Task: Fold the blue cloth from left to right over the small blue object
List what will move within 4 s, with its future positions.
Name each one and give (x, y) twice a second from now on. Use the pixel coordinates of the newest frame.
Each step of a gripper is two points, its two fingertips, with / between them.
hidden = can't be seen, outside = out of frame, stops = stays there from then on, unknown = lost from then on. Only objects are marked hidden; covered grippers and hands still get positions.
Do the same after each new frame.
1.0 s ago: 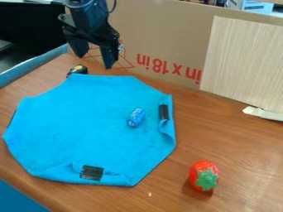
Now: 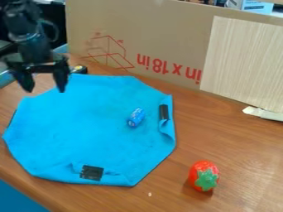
blue cloth: (90, 128) (90, 128) (90, 128) (90, 128) (94, 129) (102, 130) (111, 129) (121, 127) (127, 126)
black robot gripper: (30, 92)/(62, 92) (7, 104)/(40, 102) (0, 109)/(28, 106) (2, 128)/(33, 126) (18, 123)/(40, 123) (49, 109)/(57, 110) (87, 104)/(92, 104) (126, 102)/(132, 101) (150, 100)/(156, 99)

